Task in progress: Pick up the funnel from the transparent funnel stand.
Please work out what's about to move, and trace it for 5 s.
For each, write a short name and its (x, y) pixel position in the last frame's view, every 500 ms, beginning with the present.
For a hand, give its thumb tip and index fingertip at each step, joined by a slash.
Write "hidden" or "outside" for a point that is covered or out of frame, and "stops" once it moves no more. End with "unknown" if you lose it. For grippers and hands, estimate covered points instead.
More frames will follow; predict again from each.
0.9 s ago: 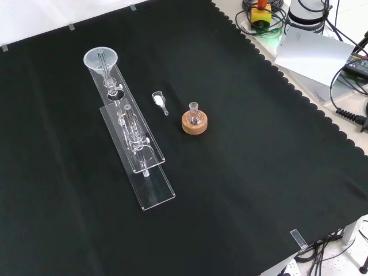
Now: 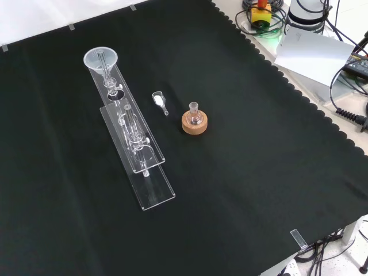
five-fingered robot hand: outside outside outside outside outside (110, 49)/(58, 43) (120, 56)/(67, 56) (129, 57)/(76, 57) (131, 61)/(77, 61) (129, 66)/(75, 68) (128, 66)/(77, 70)

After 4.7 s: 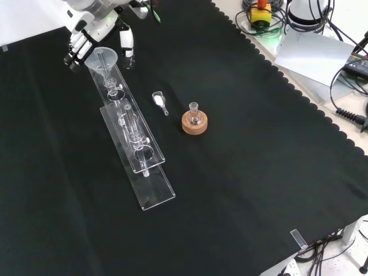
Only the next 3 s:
translucent plastic funnel: (101, 63) (101, 63) (101, 63) (102, 61) (102, 54) (101, 39) (108, 24)
five-fingered robot hand: (129, 67)/(76, 70) (127, 65)/(77, 70) (126, 64)/(79, 70) (126, 63)/(81, 69) (125, 58)/(81, 59) (123, 45)/(78, 41) (129, 30)/(85, 24)

